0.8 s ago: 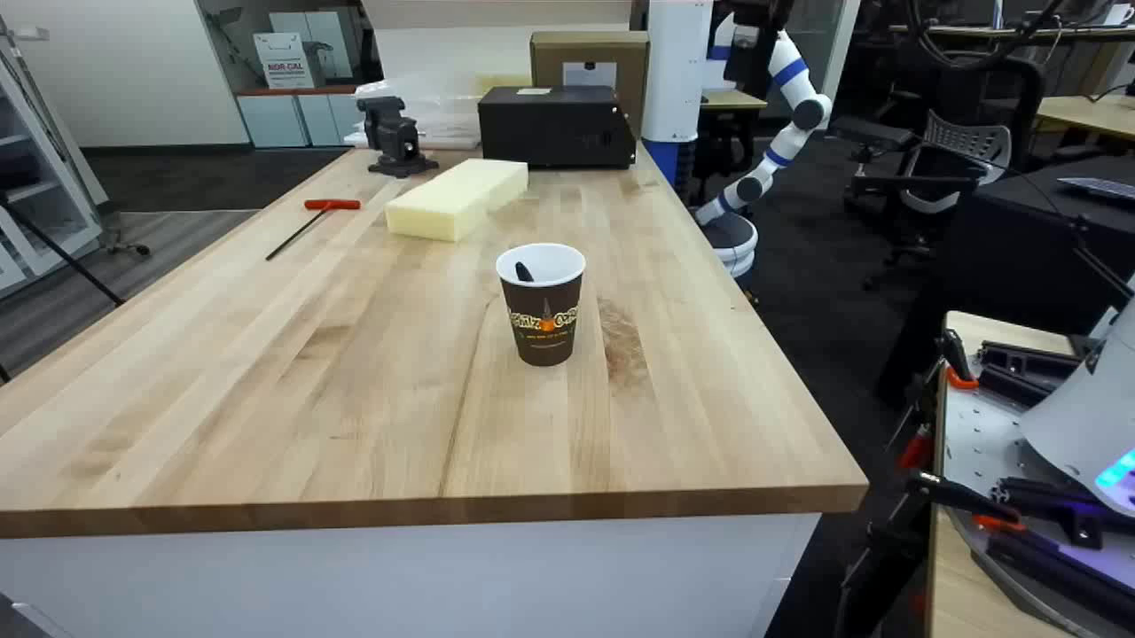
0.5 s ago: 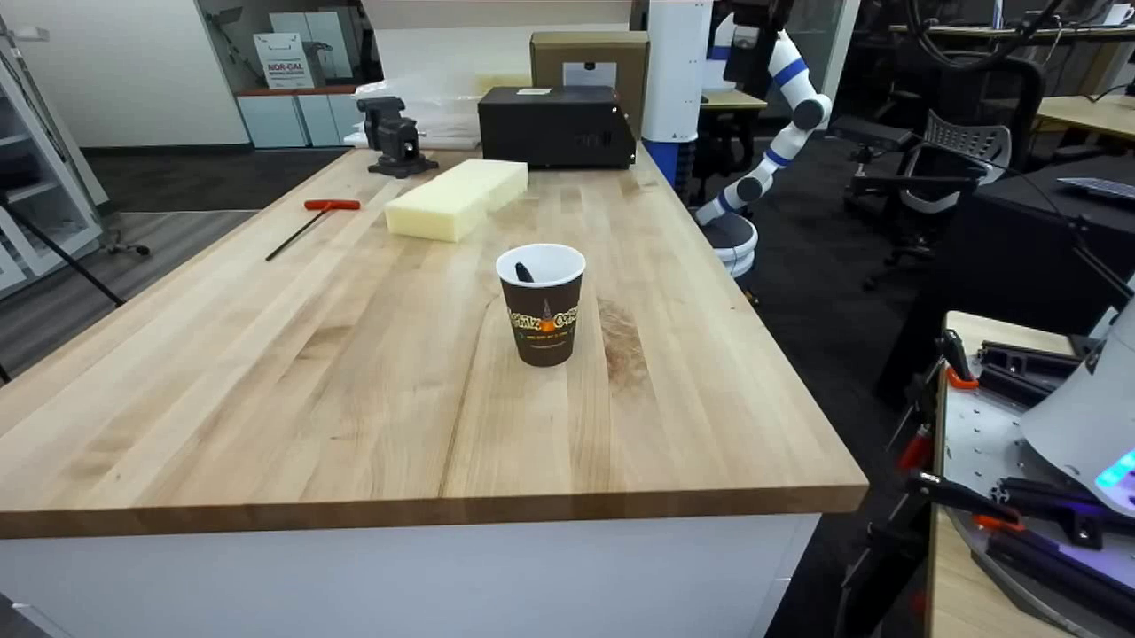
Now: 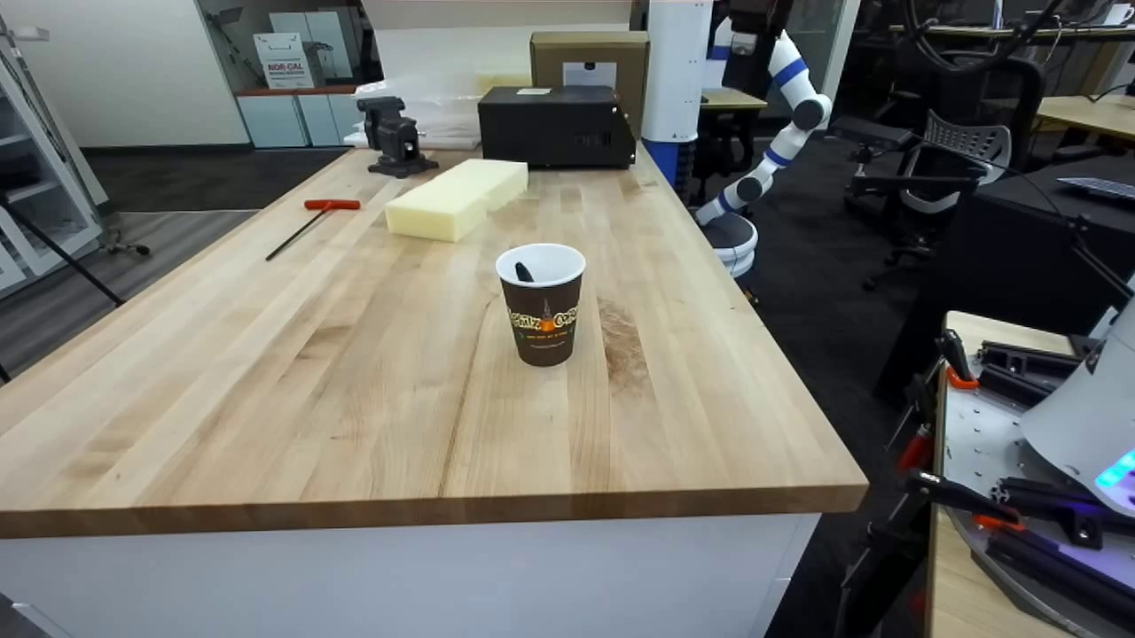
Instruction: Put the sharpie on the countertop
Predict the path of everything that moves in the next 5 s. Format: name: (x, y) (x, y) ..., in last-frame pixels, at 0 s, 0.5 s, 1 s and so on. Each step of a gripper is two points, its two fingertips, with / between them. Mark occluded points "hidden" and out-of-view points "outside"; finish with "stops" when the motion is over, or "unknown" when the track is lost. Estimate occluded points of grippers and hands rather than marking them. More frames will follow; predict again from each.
gripper: (750, 80)/(734, 87) (708, 142)/(691, 160) (637, 171)/(622, 197) (589, 196)/(573, 225) (566, 221)/(548, 253) (551, 239)/(532, 273) (540, 256)/(528, 281) (534, 267)/(526, 287) (533, 258)/(521, 290) (528, 271)/(524, 284) (517, 265)/(515, 271)

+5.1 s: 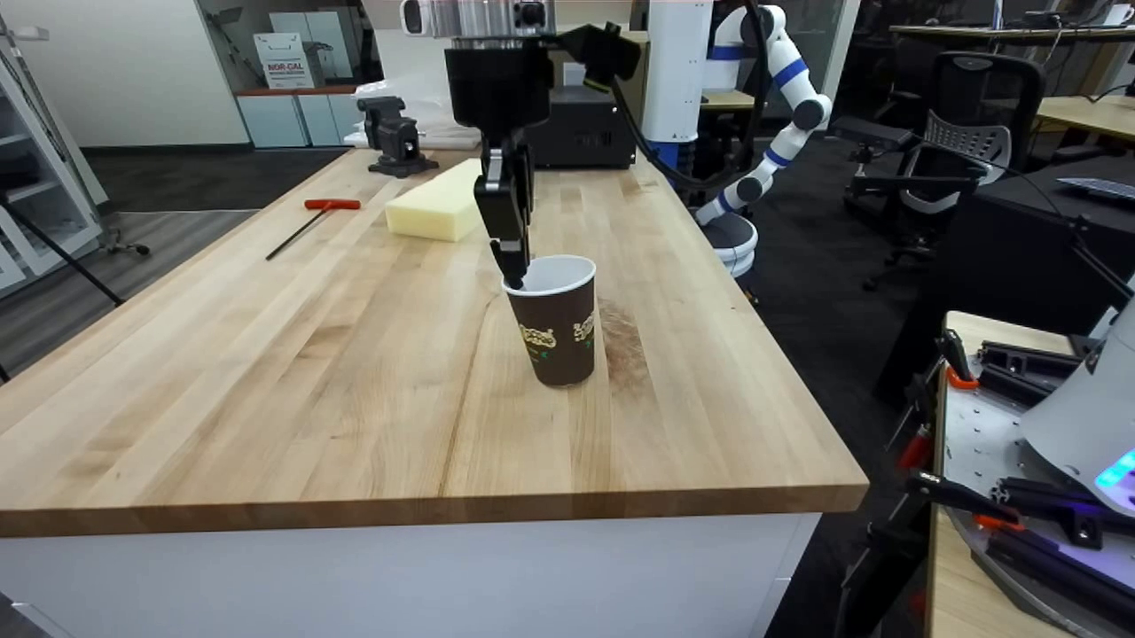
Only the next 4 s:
grey sharpie with black cap: (539, 317) (542, 315) (545, 298) (541, 262) (526, 218) (533, 202) (551, 212) (543, 237) (536, 259)
gripper: (517, 266)/(515, 271) (517, 264)/(515, 270) (532, 251)/(530, 256) (520, 214)/(519, 219) (501, 157)/(499, 161) (517, 152)/(514, 157) (550, 170)/(547, 175) (572, 156)/(564, 166) (575, 124)/(550, 149)

